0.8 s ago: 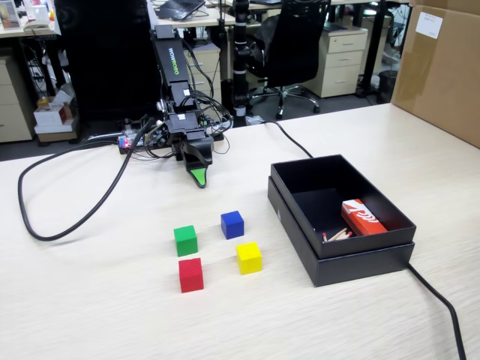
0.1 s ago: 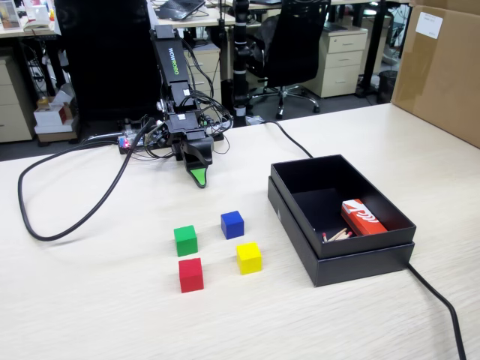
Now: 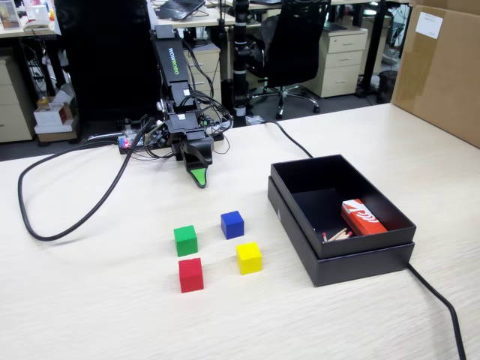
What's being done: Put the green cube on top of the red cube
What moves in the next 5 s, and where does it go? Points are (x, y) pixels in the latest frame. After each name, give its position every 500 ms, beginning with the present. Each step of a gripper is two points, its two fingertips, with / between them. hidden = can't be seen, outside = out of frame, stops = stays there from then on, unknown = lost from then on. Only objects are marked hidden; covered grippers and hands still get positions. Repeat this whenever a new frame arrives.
green cube: (186, 241) (186, 241) (186, 241) (186, 241) (186, 241) (186, 241) (186, 241) (186, 241) (186, 241) (186, 240) (182, 230)
robot gripper: (208, 165)/(203, 187) (208, 165)/(203, 187) (208, 165)/(203, 187) (208, 165)/(203, 187) (207, 164)/(202, 181) (202, 163)/(197, 169) (188, 182)/(187, 178) (178, 221)/(180, 208) (182, 247)/(183, 229) (183, 255)/(185, 236) (178, 245)/(181, 228)

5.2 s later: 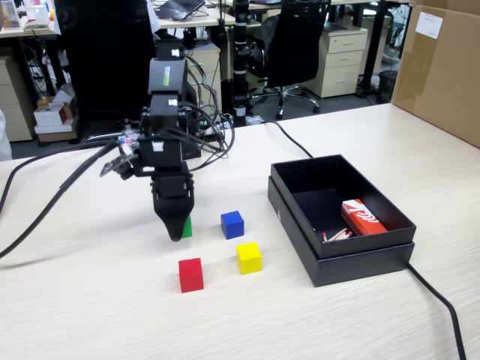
green cube: (180, 223) (181, 231) (187, 243) (189, 248) (191, 252) (192, 257) stops
robot gripper: (175, 240)/(179, 223) (173, 247)/(178, 229) (181, 260)/(184, 241) (184, 265)/(186, 246) (185, 266)/(187, 246) (186, 266)/(187, 246) (190, 233)/(188, 224) (206, 176)/(199, 183) (217, 163)/(211, 175) (211, 167)/(205, 184) (207, 166)/(202, 188)

